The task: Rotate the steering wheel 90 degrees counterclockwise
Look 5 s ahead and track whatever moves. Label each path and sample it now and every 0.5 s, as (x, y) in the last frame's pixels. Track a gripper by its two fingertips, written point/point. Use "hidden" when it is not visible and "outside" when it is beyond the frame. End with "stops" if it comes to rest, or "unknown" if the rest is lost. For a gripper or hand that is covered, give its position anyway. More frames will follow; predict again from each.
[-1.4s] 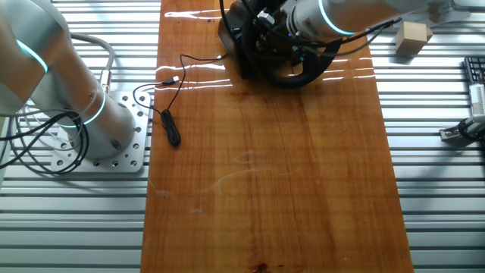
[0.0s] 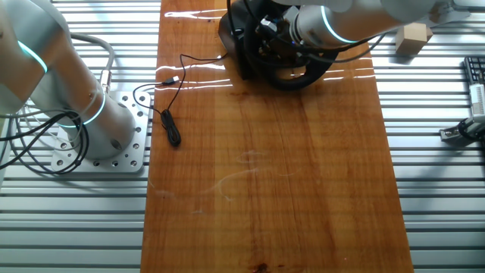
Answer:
gripper: (262, 53)/(262, 53) (265, 54)/(265, 54) (267, 56)/(267, 56) (270, 58)/(270, 58) (272, 58)/(272, 58) (274, 58)/(274, 58) (276, 59)/(276, 59) (277, 61)/(277, 61) (279, 62)/(279, 62) (282, 62)/(282, 62) (284, 61)/(284, 61)

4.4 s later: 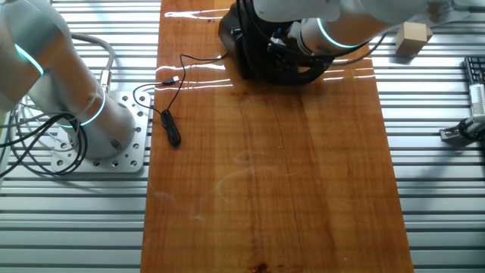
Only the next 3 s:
gripper: (281, 62)/(281, 62) (284, 61)/(284, 61) (288, 60)/(288, 60) (296, 57)/(296, 57) (297, 51)/(297, 51) (289, 34)/(289, 34) (263, 17)/(263, 17)

